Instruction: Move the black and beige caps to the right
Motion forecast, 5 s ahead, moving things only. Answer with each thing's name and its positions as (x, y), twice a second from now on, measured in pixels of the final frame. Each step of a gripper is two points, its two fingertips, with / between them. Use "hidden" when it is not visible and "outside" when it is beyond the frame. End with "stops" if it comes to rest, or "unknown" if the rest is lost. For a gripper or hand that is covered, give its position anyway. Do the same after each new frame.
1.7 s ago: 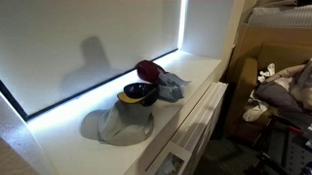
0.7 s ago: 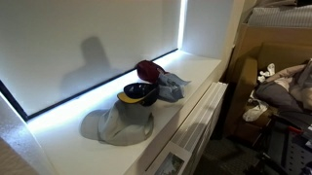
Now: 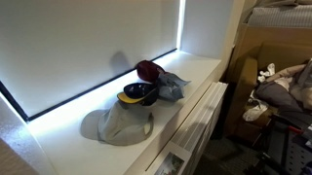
gripper: outside outside outside outside outside outside outside (203, 13)/(222, 15) (162, 40)/(175, 49) (151, 40)/(163, 47) (139, 22)/(143, 32)

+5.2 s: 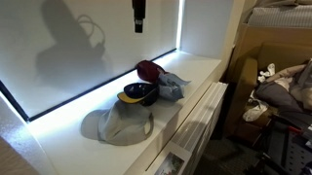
gripper: (136, 20)/(138, 30) (137, 59)/(143, 67) (138, 66)/(143, 73) (143, 81)/(148, 88) (154, 91)/(160, 93) (153, 91)/(158, 92) (149, 91)/(154, 94) (152, 99)/(156, 103) (151, 99)/(155, 103) (144, 91)/(142, 98) (144, 89)/(142, 97)

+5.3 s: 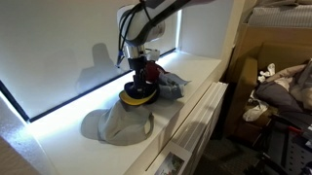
black cap with yellow brim: (140, 94) (140, 94) (140, 94) (140, 94) (139, 95) (136, 87) (131, 73) (145, 49) (164, 43) (176, 43) (185, 45)
gripper: (144, 87)/(141, 95) (144, 84)/(141, 93) (149, 89)/(146, 98) (149, 92)/(146, 98) (148, 95)/(147, 97) (141, 90)/(141, 92) (137, 62)/(136, 63) (152, 35)/(151, 36) (172, 35)/(171, 35) (185, 38)/(184, 38) (191, 40)/(189, 41)

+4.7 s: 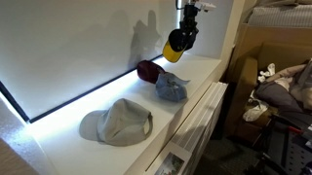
black cap with yellow brim: (178, 44) (188, 45) (185, 42) (184, 61) stops
gripper: (187, 39)/(185, 39) (196, 40)/(194, 41) (194, 39)/(192, 39) (191, 38)/(186, 39) (189, 39)/(184, 40) (165, 52)/(157, 55) (156, 58)/(148, 63) (141, 76)/(137, 85) (139, 76)/(134, 85) (136, 66)/(133, 69) (134, 79)/(135, 83)

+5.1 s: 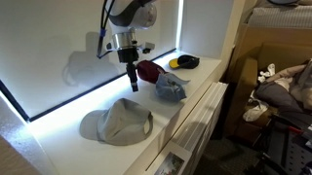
beige cap: (117, 123) (117, 123) (117, 123) (117, 123) (117, 122) (117, 119) (117, 116) (115, 103) (112, 72) (126, 39) (152, 25)
gripper: (133, 86)/(135, 90) (126, 87)/(128, 93) (113, 92)/(115, 101) (115, 95)/(118, 103) (118, 108)/(122, 116) (119, 114)/(121, 120) (119, 112)/(120, 114) (115, 91)/(115, 91) (112, 61)/(112, 62) (117, 18)/(117, 19) outside

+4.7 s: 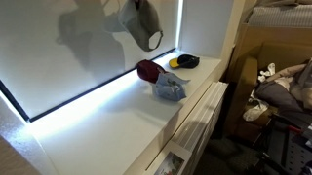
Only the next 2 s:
beige cap: (137, 23) (165, 26) (192, 28) (189, 50) (187, 69)
gripper: (136, 6)/(136, 7) (175, 1)/(175, 1) (195, 15)/(195, 15) (196, 22)/(193, 24) (177, 49)/(172, 58)

